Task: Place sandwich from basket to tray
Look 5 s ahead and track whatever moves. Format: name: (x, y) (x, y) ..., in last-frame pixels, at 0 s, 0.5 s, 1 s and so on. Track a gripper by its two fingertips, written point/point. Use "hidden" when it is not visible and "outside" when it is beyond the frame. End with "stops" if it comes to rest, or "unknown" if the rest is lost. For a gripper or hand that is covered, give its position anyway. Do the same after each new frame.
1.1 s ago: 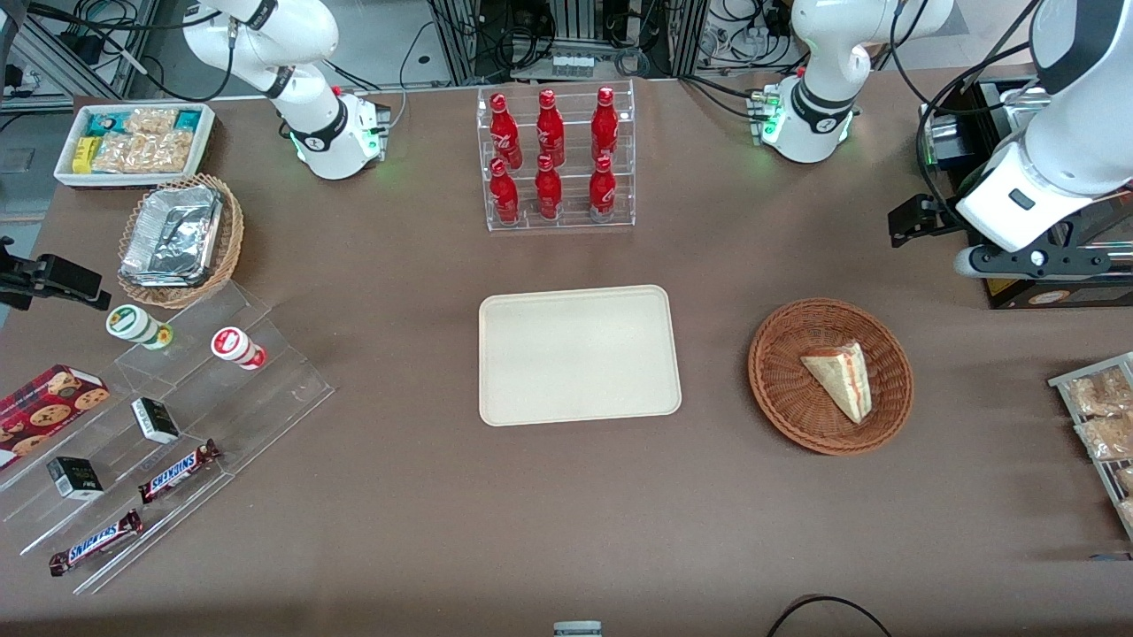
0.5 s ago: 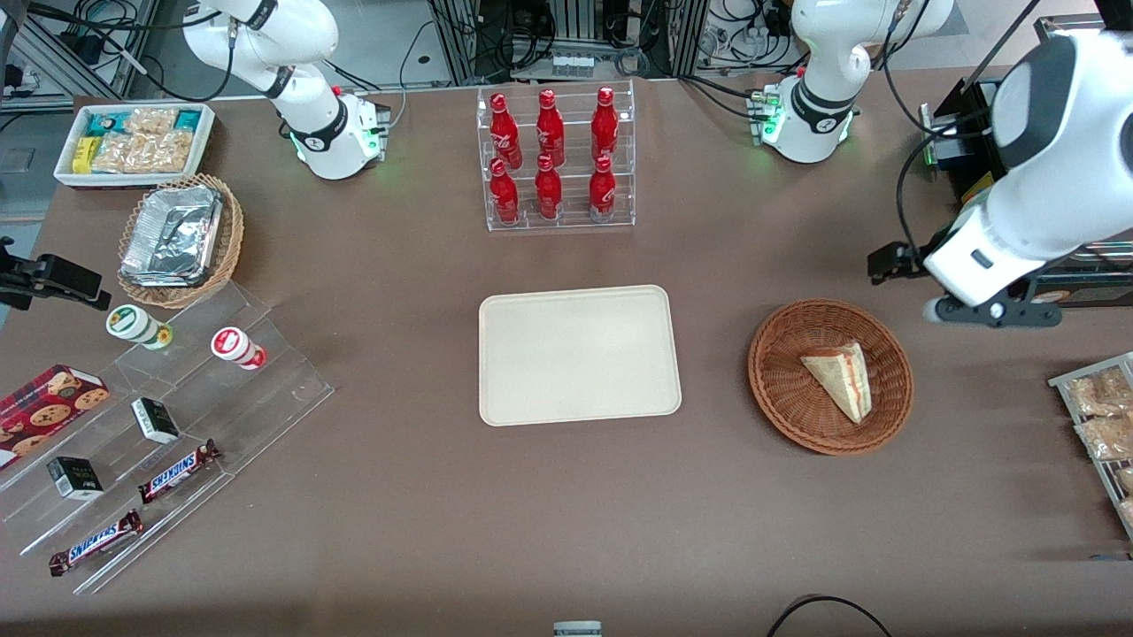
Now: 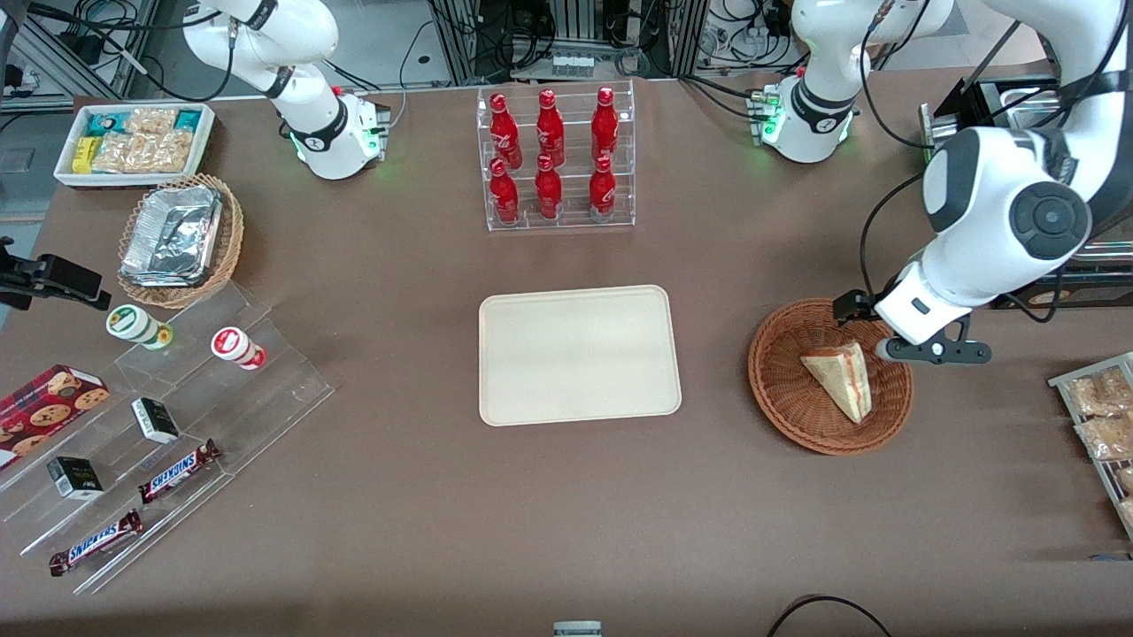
triangular sandwich: (843, 379) (843, 379) (843, 379) (843, 379) (843, 379) (843, 379) (844, 380) (851, 380) (802, 365) (700, 352) (633, 350)
gripper: (843, 321)/(901, 324) (838, 332)/(891, 332) (842, 352)/(889, 335) (835, 362)/(872, 332) (831, 370)/(866, 340) (824, 373)/(859, 344) (836, 369)/(855, 352) (848, 371)/(857, 362) (818, 354)/(825, 349) (701, 326)/(709, 324) (605, 325)/(613, 324)

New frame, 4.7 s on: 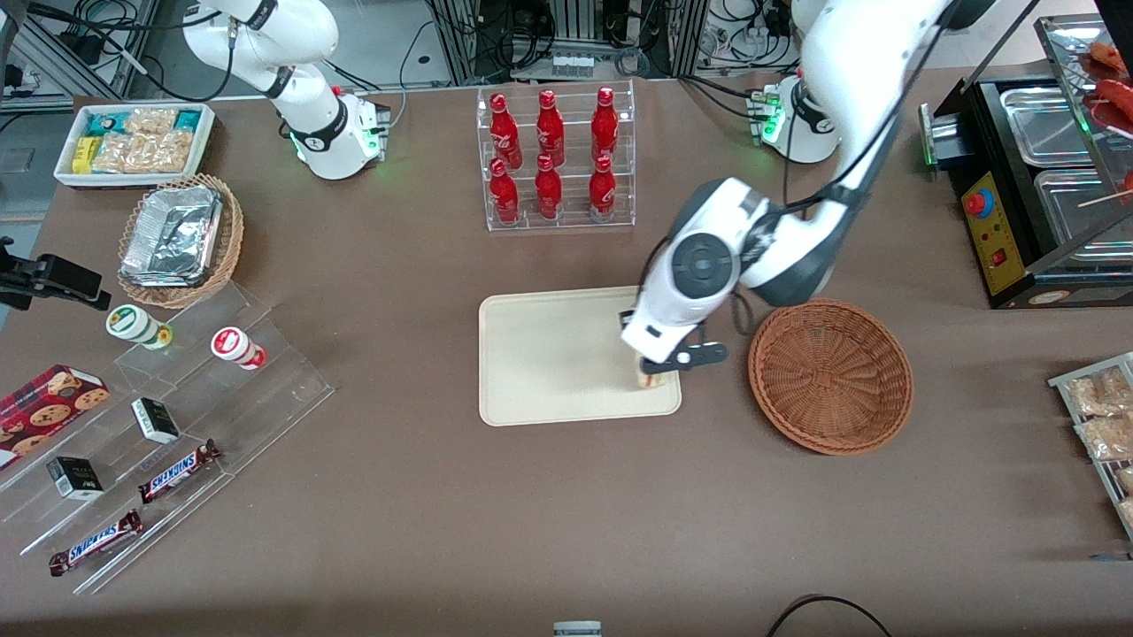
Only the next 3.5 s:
triangular sandwich: (646, 350) (623, 350) (600, 350) (588, 350) stops
gripper: (648, 326)/(656, 324) (585, 326)/(593, 325) (584, 332)/(591, 330) (582, 330)/(589, 327) (564, 335)/(602, 322) (596, 328)/(650, 314) (717, 354)/(776, 342) (796, 316)/(860, 317)

